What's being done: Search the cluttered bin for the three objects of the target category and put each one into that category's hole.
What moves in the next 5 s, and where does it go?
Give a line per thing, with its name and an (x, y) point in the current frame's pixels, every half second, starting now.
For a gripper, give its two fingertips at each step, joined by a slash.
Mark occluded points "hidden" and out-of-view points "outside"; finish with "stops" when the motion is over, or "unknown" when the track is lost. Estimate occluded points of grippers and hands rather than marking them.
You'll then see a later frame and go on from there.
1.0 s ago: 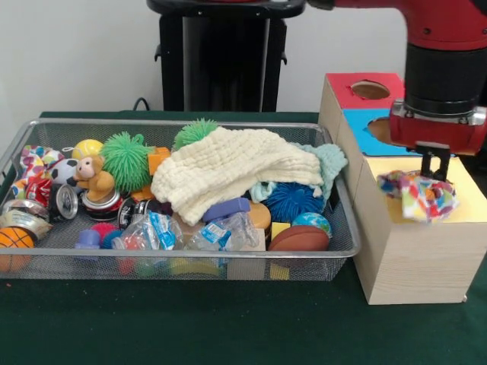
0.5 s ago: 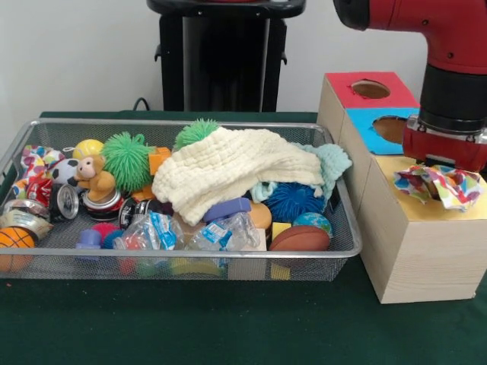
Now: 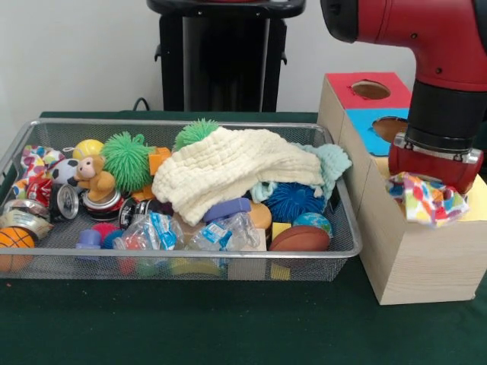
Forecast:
crumpled polka-dot paper: (428, 198) (432, 198) (433, 195) (431, 195) (424, 197) (417, 199) (424, 194) (426, 194) (427, 195) (430, 195) (436, 192)
gripper: (412, 237)/(412, 237) (413, 235)/(413, 235) (412, 233)/(412, 233) (410, 235)/(410, 235) (398, 233)/(398, 233) (401, 216)/(401, 216) (410, 184)/(410, 184) (411, 185)/(411, 185) (415, 185)/(415, 185) (416, 193)/(416, 193) (428, 191)/(428, 191)

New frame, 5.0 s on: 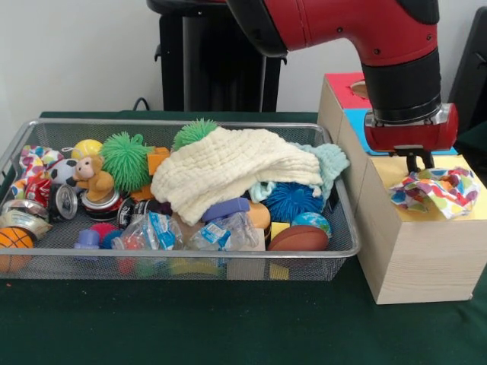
crumpled polka-dot paper: (436, 192) (445, 191) (447, 191) (449, 192) (450, 189) (450, 189) (450, 189) (450, 189) (450, 194) (453, 207) (450, 207)
gripper: (420, 194)/(420, 194) (438, 192)/(438, 192) (439, 188)/(439, 188) (443, 164)/(443, 164) (455, 126)/(455, 126) (435, 127)/(435, 127) (429, 135)/(429, 135) (424, 142)/(424, 142) (443, 175)/(443, 175) (437, 206)/(437, 206) (425, 205)/(425, 205)

